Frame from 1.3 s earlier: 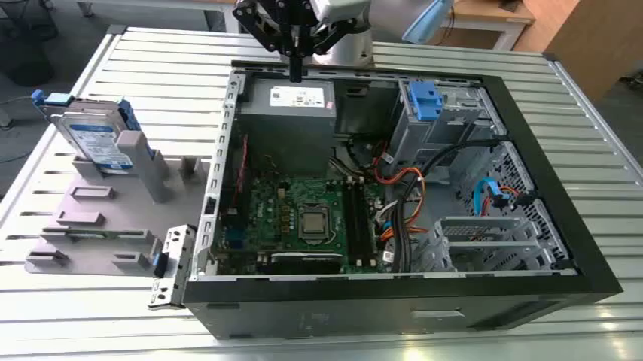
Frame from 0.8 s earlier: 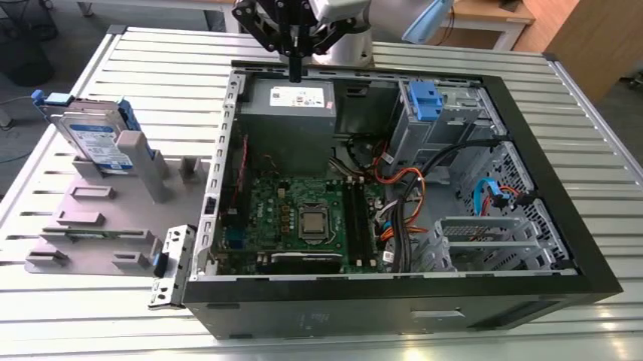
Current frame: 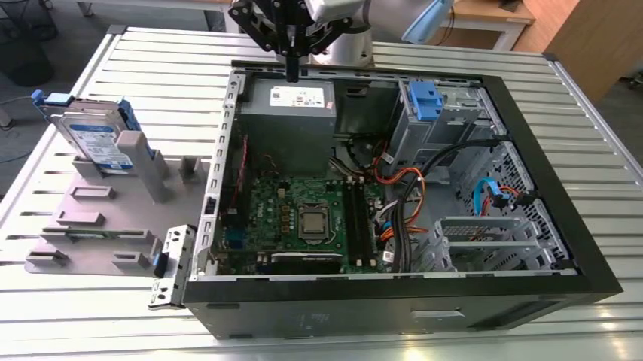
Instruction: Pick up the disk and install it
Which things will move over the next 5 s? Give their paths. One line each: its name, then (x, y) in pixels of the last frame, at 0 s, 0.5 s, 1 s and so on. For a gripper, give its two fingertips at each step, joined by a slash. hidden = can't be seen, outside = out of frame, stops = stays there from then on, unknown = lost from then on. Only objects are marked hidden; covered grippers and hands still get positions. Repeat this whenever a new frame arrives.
black robot gripper: (289, 81)/(295, 81) (288, 81)/(294, 81) (287, 81)/(293, 81) (286, 81)/(292, 81) (285, 81)/(291, 81) (283, 81)/(289, 81) (281, 81)/(287, 81) (279, 80)/(285, 80) (277, 80)/(283, 80) (274, 80)/(280, 80) (271, 80)/(277, 80)

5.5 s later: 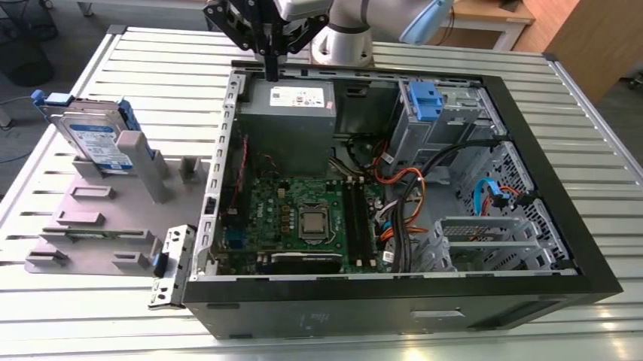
black robot gripper: (269, 80)/(275, 80) (267, 80)/(273, 80) (265, 80)/(271, 80) (262, 80)/(268, 80) (259, 80)/(265, 80) (256, 80)/(263, 80) (253, 80)/(259, 80) (249, 80)/(255, 80) (244, 80)/(250, 80) (240, 79)/(246, 79) (238, 79)/(244, 79)

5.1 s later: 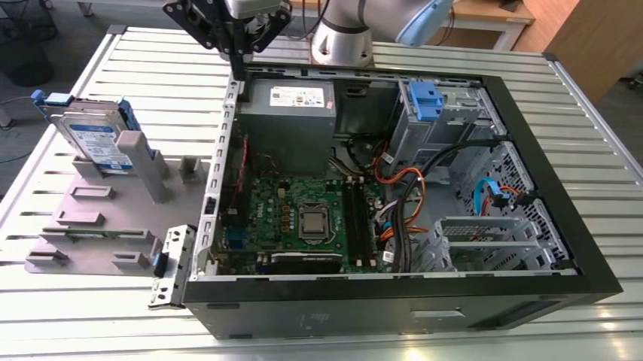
black robot gripper: (237, 79)/(243, 79) (236, 79)/(242, 79) (232, 79)/(238, 79) (228, 79)/(234, 79) (227, 79)/(233, 79) (227, 79)/(233, 79) (226, 79)/(232, 79) (222, 79)/(228, 79) (215, 79)/(221, 79) (208, 80)/(214, 80) (200, 80)/(206, 80)

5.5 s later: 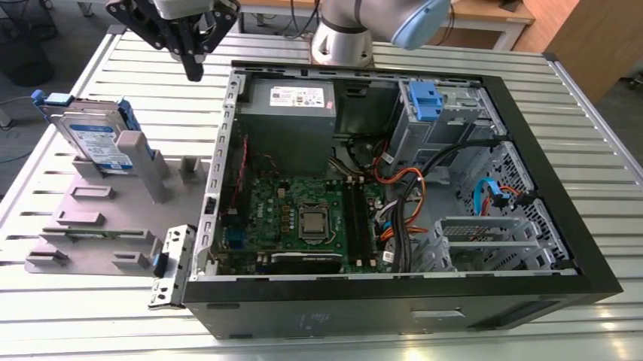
black robot gripper: (192, 80)/(198, 80) (185, 80)/(191, 80) (179, 80)/(185, 80) (173, 80)/(179, 80) (166, 81)/(173, 81) (161, 81)/(167, 81) (156, 82)/(162, 82) (151, 82)/(157, 82) (147, 82)/(153, 82) (143, 82)/(149, 82) (138, 83)/(144, 83)

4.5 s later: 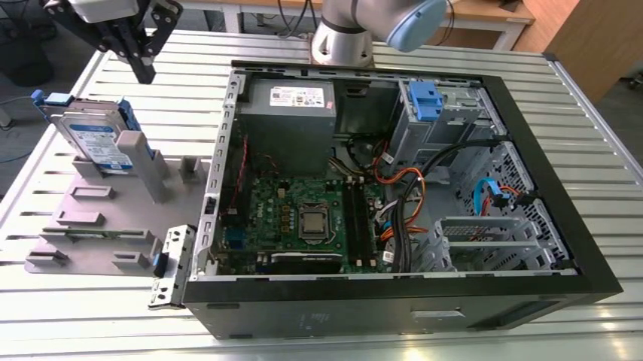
black robot gripper: (143, 82)/(149, 82) (138, 83)/(144, 83) (134, 83)/(141, 83) (133, 83)/(139, 83) (129, 84)/(135, 84) (125, 86)/(131, 86) (120, 88)/(126, 88) (112, 92)/(118, 92) (107, 94)/(113, 94) (102, 95)/(109, 95) (102, 96)/(108, 96)

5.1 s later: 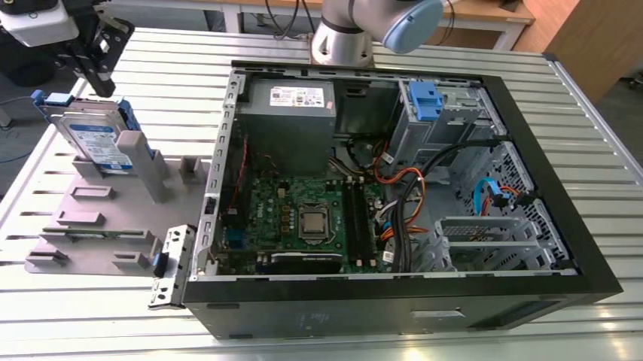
black robot gripper: (101, 96)/(108, 96) (101, 96)/(108, 96) (97, 98)/(103, 98) (89, 100)/(95, 100) (86, 101)/(92, 101) (82, 102)/(88, 102) (78, 103)/(84, 103) (74, 104)/(80, 104) stops

